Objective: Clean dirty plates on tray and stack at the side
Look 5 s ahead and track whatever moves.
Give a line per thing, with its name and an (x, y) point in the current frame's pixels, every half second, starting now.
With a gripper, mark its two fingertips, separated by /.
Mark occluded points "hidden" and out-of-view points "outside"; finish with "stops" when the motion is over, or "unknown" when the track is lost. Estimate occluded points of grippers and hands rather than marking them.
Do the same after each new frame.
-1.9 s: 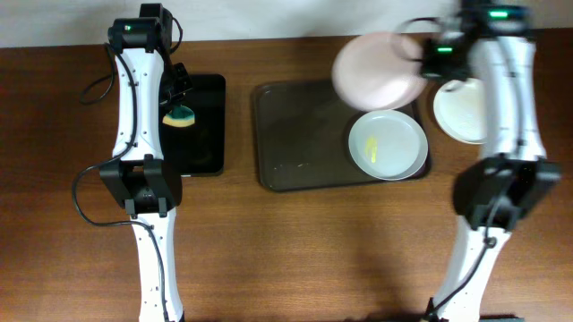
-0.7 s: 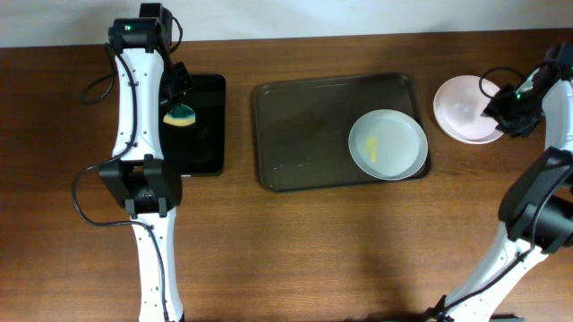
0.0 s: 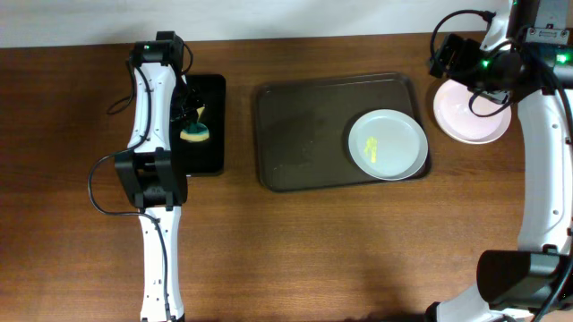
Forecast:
pale blue plate: (388, 144) (388, 144) (388, 144) (388, 144) (388, 144) (388, 144) (386, 144) (371, 143) (346, 141) (323, 142) (319, 142)
green and yellow sponge: (194, 124) (179, 98) (171, 84) (173, 86) (174, 88) (175, 89) (175, 89) (188, 89) (214, 89) (292, 120) (314, 138)
robot's left gripper: (195, 124)/(195, 124) (190, 118)/(190, 118) (172, 83)/(172, 83) (176, 86)/(176, 86) (177, 87)/(177, 87) (177, 87)/(177, 87) (177, 87)/(177, 87) (177, 87)/(177, 87) (221, 87)/(221, 87) (309, 119)/(309, 119) (323, 138)/(323, 138)
robot's right gripper: (428, 62)/(471, 80) (424, 72)/(470, 84) (413, 99)/(457, 103) (410, 136)/(428, 137) (412, 144)/(428, 145) (416, 141)/(430, 142) (415, 144)/(427, 144) (399, 144)/(408, 145) (378, 144)/(378, 144) (356, 144)/(356, 144) (353, 145)/(353, 145)

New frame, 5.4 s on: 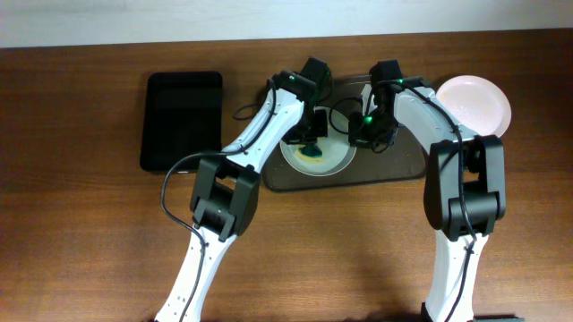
pale blue plate: (318, 141) (310, 140) (310, 141) (308, 142) (307, 143) (307, 145) (307, 147) (309, 146) (311, 145) (320, 129) (340, 92)
green and yellow sponge: (311, 143) (285, 123) (314, 128) (293, 126) (277, 126) (280, 136) (282, 145) (278, 136) (274, 128) (247, 117) (185, 102)
robot's left gripper: (312, 141)/(312, 141) (274, 119)/(274, 119) (316, 124)/(316, 124) (284, 125)/(284, 125) (284, 127)/(284, 127) (289, 145)/(289, 145) (271, 139)/(271, 139) (310, 149)/(310, 149) (275, 146)/(275, 146) (236, 96)/(236, 96) (184, 98)/(184, 98)
robot's right gripper: (353, 145)/(353, 145) (345, 147)/(346, 147) (346, 147)/(346, 147) (344, 146)/(345, 146) (344, 148)/(344, 148) (346, 148)/(346, 149) (343, 149)/(343, 149) (343, 149)/(343, 149) (344, 151)/(344, 151) (362, 128)/(362, 128) (363, 63)/(363, 63)

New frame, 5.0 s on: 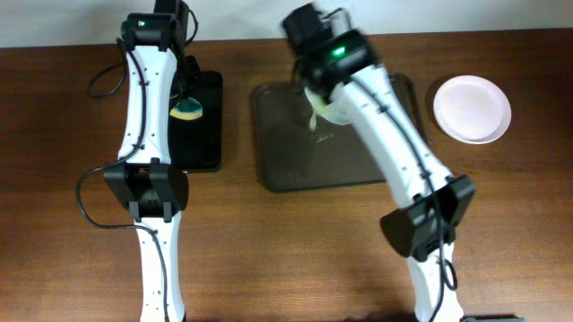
pale blue plate: (340, 92) (343, 64) (347, 89) (443, 83) (494, 90) (472, 108) stops
green and yellow sponge: (185, 102) (184, 103) (184, 103) (184, 102) (184, 102) (184, 100) (187, 99) (187, 108) (187, 115) hidden hidden
robot's left gripper: (184, 98)/(184, 98) (181, 99)/(181, 99) (181, 99)/(181, 99) (182, 98)/(182, 98) (182, 98)/(182, 98) (182, 95)/(182, 95) (189, 103)/(189, 103) (172, 121)/(207, 108) (163, 80)/(204, 65) (195, 60)/(242, 52) (163, 122)/(224, 115)
robot's right gripper: (363, 63)/(363, 63) (354, 46)/(354, 46) (372, 61)/(372, 61) (520, 95)/(520, 95) (517, 119)/(517, 119) (485, 114)/(498, 131) (462, 68)/(493, 94) (454, 59)/(496, 87) (458, 111)/(510, 133) (445, 197)/(501, 207) (440, 192)/(497, 195)

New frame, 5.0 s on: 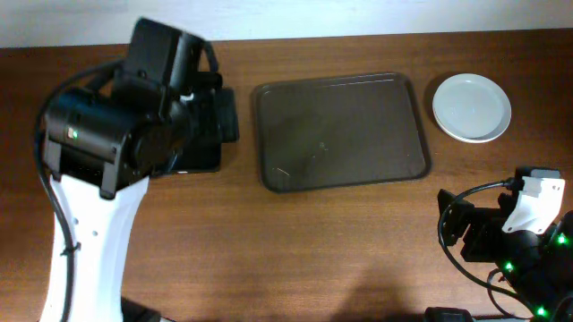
robot's left gripper: (163, 122)/(224, 115) (157, 142)/(216, 131) (157, 142)/(216, 131) (156, 142)/(215, 131) (156, 142)/(215, 131) (156, 142)/(215, 131) (156, 142)/(215, 131) (160, 149)/(216, 159) (141, 178)/(193, 183) (129, 193)/(181, 192) (135, 206)/(185, 205)
robot's right gripper: (440, 192)/(497, 195) (439, 192)/(497, 195) (462, 207)/(528, 212) (426, 183)/(481, 182) (410, 185)/(459, 183) (400, 195)/(447, 192) stops

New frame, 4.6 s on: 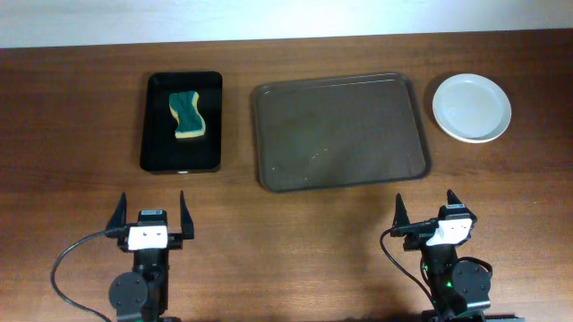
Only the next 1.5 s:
robot's left gripper: (127, 196)/(179, 194) (139, 205)/(189, 205) (128, 211)/(177, 202) (128, 211)/(177, 202)

